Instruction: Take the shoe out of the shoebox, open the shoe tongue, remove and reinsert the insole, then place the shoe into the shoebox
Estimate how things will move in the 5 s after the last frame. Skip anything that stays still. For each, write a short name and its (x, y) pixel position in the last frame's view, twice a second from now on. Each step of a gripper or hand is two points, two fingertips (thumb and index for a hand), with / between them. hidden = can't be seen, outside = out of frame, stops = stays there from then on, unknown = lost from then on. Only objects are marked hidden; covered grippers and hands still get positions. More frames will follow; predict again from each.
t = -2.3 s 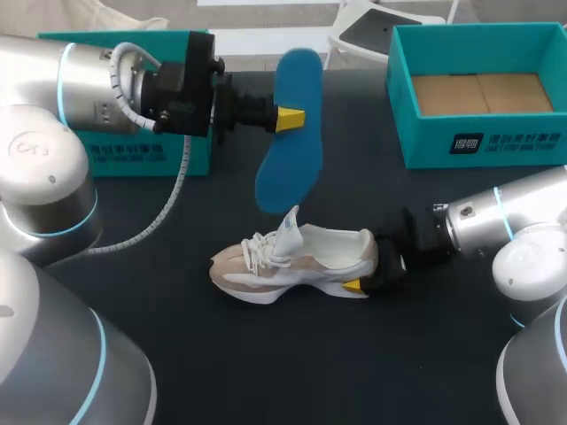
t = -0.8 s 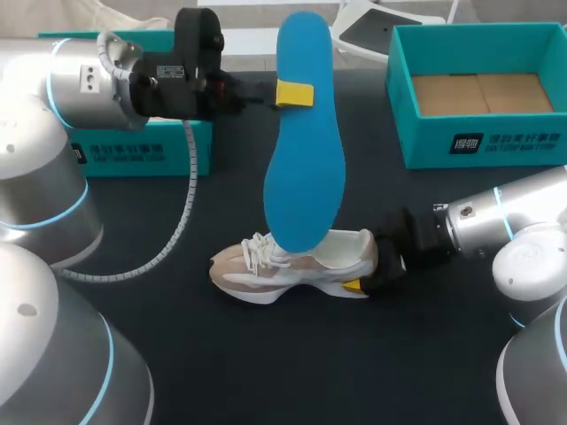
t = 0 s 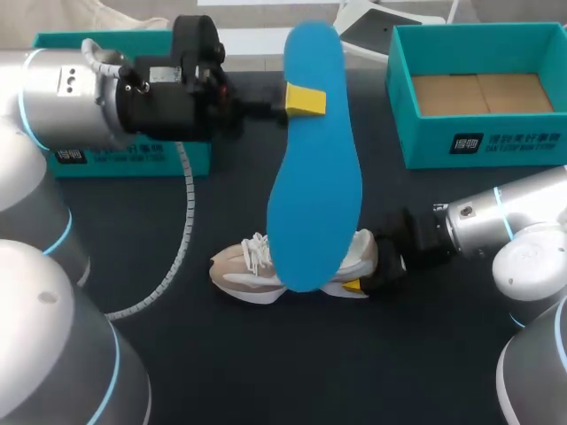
blue and black insole: (315, 165) (304, 172) stops
robot's right gripper: (344, 289)/(342, 256) (344, 289)/(342, 256) (344, 289)/(342, 256) (344, 290)/(342, 254) (347, 287)/(346, 249) (345, 286)/(345, 248) (355, 275)/(355, 237) (348, 265)/(350, 227) (340, 264)/(342, 224) (334, 262)/(336, 223) (325, 255)/(329, 216)

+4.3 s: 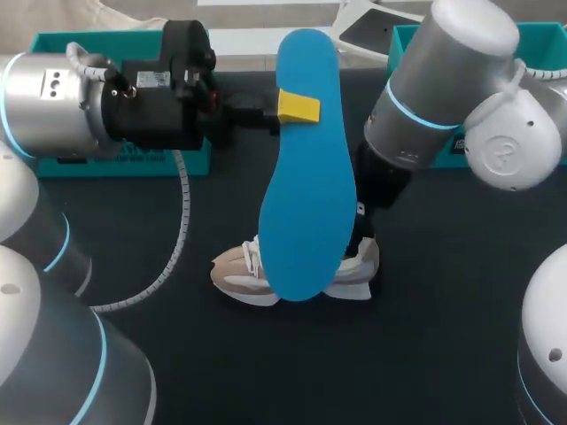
beige and white sneaker: (295, 267) (295, 267) (295, 267) (295, 267) (291, 264) (291, 259) (297, 251) (304, 246) (313, 247) stops
robot's right gripper: (338, 261)/(339, 221) (330, 262)/(333, 223) (324, 259)/(328, 221) (319, 259)/(320, 241) (314, 258)/(315, 256) (317, 258)/(318, 257) (324, 255)/(325, 255) (329, 260)/(331, 260) (338, 261)/(340, 261) (340, 261)/(342, 261) (337, 266)/(339, 266)

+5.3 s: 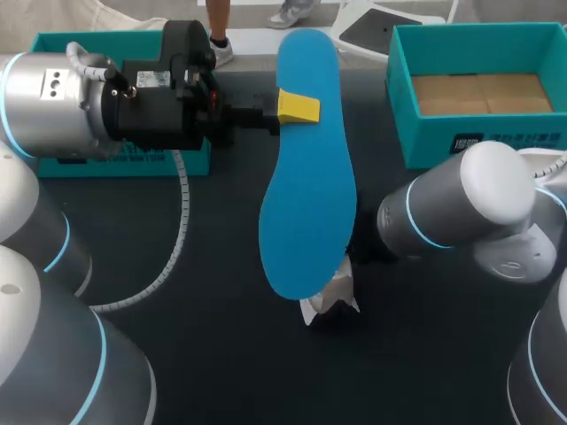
blue and black insole: (308, 173) (308, 173) (308, 173) (308, 173) (308, 173) (306, 170) (302, 163) (297, 156) (284, 140) (280, 137) (279, 149)
robot's left gripper: (319, 117)/(319, 115) (319, 117)/(319, 115) (319, 117)/(319, 115) (319, 117)/(319, 115) (319, 117)/(319, 115) (319, 117)/(319, 115) (319, 117)/(319, 115) (306, 127)/(306, 127) (291, 135)/(290, 137) (289, 136)/(288, 139) (282, 172)/(282, 176)
robot's right gripper: (328, 262)/(344, 264) (314, 254)/(354, 260) (321, 250)/(361, 256) (318, 234)/(354, 243) (337, 217)/(364, 229) (343, 184)/(362, 205) (352, 162)/(367, 186) stops

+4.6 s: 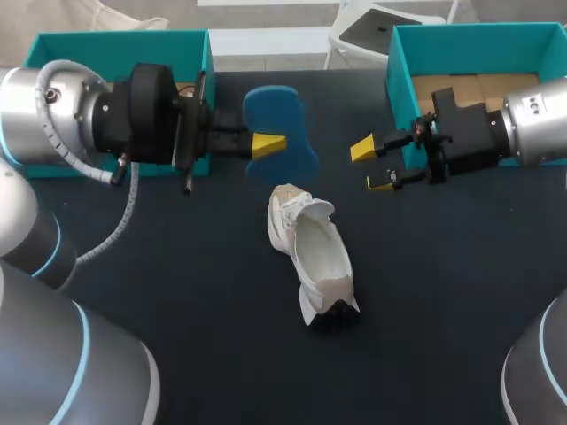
blue and black insole: (280, 137) (278, 152) (277, 168) (277, 181) (288, 184) (300, 182) (302, 180) (304, 174) (307, 182) (308, 188) (309, 193)
robot's left gripper: (287, 140)/(286, 143) (280, 180)/(280, 184) (274, 198)/(275, 200) (270, 207)/(271, 208) (291, 210)/(292, 211) (307, 205)/(307, 207) (309, 203)/(309, 205) (313, 197)/(313, 198) (287, 185)/(286, 203) (272, 160)/(263, 193) (280, 157)/(261, 191)
robot's right gripper: (352, 161)/(367, 186) (352, 161)/(367, 186) (352, 161)/(367, 186) (351, 157)/(366, 182) (329, 151)/(340, 175) (315, 157)/(320, 170) (305, 156)/(308, 167) (303, 161)/(303, 163) (306, 168)/(306, 170) (305, 174)/(305, 175) (305, 178)/(306, 179)

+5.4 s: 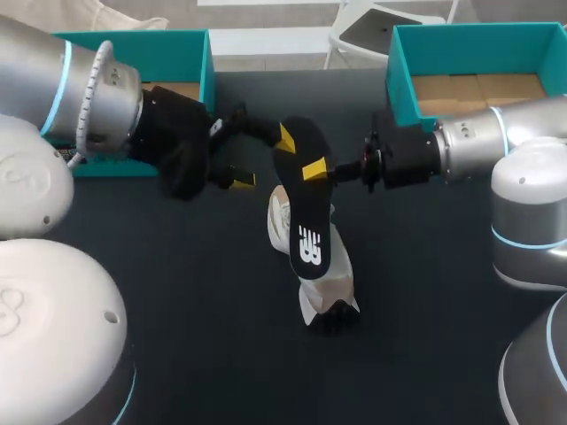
robot's left gripper: (291, 151)/(255, 183) (310, 142)/(262, 170) (323, 145)/(266, 161) (325, 152)/(266, 157) (332, 147)/(274, 152) (329, 145)/(271, 153) (316, 148)/(259, 161) (293, 152)/(241, 174) (285, 147)/(243, 176) (278, 147)/(246, 178) (271, 152)/(254, 186)

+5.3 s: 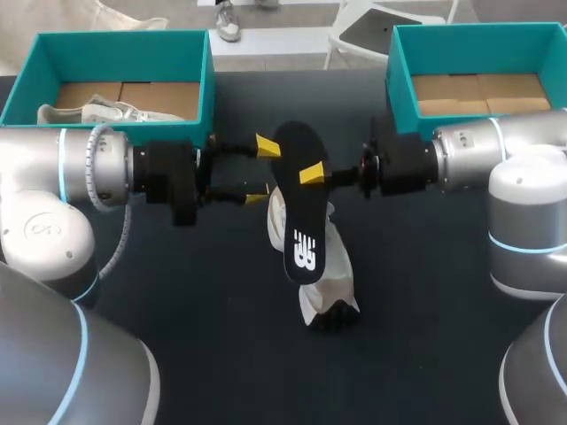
blue and black insole: (302, 199) (295, 205) (292, 208) (290, 210) (288, 210) (281, 209) (276, 211) (276, 217) (276, 218) (276, 218) (279, 233)
hand on the left: outside outside outside outside outside (377, 3)/(372, 7) (379, 14)/(374, 21) (382, 34)/(376, 45) outside outside outside
robot's left gripper: (278, 155)/(267, 191) (284, 158)/(279, 189) (294, 167)/(292, 183) (302, 174)/(300, 184) (301, 178)/(301, 181) (295, 177)/(294, 180) (292, 188)/(292, 192) stops
robot's right gripper: (300, 184)/(300, 185) (294, 188)/(294, 189) (292, 193)/(292, 194) (290, 191)/(290, 192) (291, 191)/(291, 195) (314, 181)/(322, 197) (337, 187)/(354, 180) (343, 201)/(360, 178) (347, 216)/(354, 173) (363, 231)/(361, 182) (371, 236)/(362, 188)

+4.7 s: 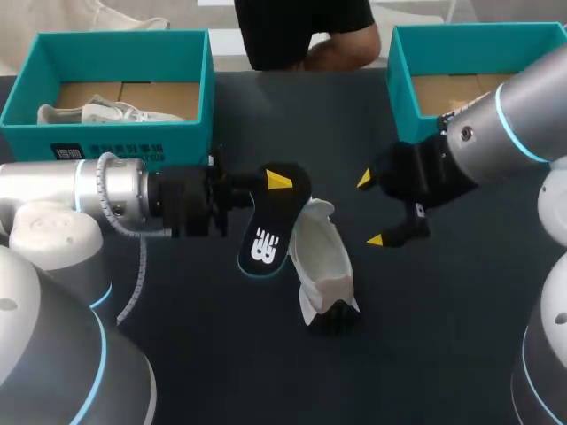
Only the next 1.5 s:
blue and black insole: (276, 218) (281, 244) (286, 270) (290, 285)
robot's left gripper: (291, 189)/(291, 193) (296, 198)/(296, 202) (305, 240)/(306, 244) (319, 261)/(320, 265)
robot's right gripper: (371, 243)/(363, 194) (371, 237)/(361, 189) (369, 253)/(358, 206) (368, 260)/(359, 213)

